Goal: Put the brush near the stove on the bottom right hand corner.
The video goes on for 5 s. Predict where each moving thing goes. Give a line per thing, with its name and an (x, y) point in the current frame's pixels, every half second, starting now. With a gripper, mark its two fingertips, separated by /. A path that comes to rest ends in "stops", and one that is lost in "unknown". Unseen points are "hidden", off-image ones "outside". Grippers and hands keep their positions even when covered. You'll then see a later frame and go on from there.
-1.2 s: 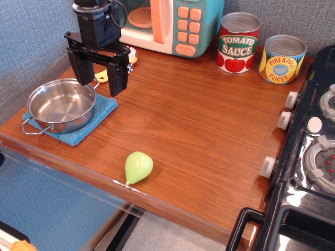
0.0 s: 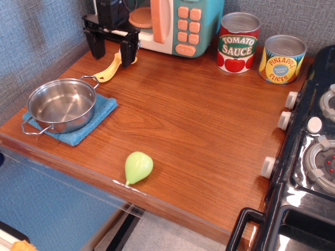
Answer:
yellow brush with white bristles: (117, 64) (117, 64) (117, 64) (115, 63) (103, 59) (94, 60) (95, 63) (95, 63) (95, 63) (96, 63) (97, 64)
black robot gripper: (98, 58)/(127, 66) (96, 67)/(122, 76) (98, 70)/(119, 77) (101, 70)/(115, 75) (92, 63)/(102, 65) (82, 45)/(88, 47) (79, 38)/(89, 41) (75, 48)/(95, 55) (80, 61)/(105, 70) (90, 65)/(112, 73) (92, 61)/(114, 70)

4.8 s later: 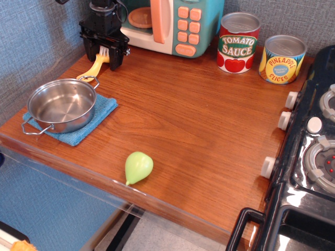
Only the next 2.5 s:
yellow brush with white bristles: (97, 64) (95, 60) (84, 44) (125, 60) (169, 100) (209, 136)
black robot gripper: (92, 61)/(114, 70) (90, 58)/(112, 65) (79, 39)/(103, 44) (119, 53)/(146, 60) (163, 90)/(194, 101) (200, 128)/(233, 140)

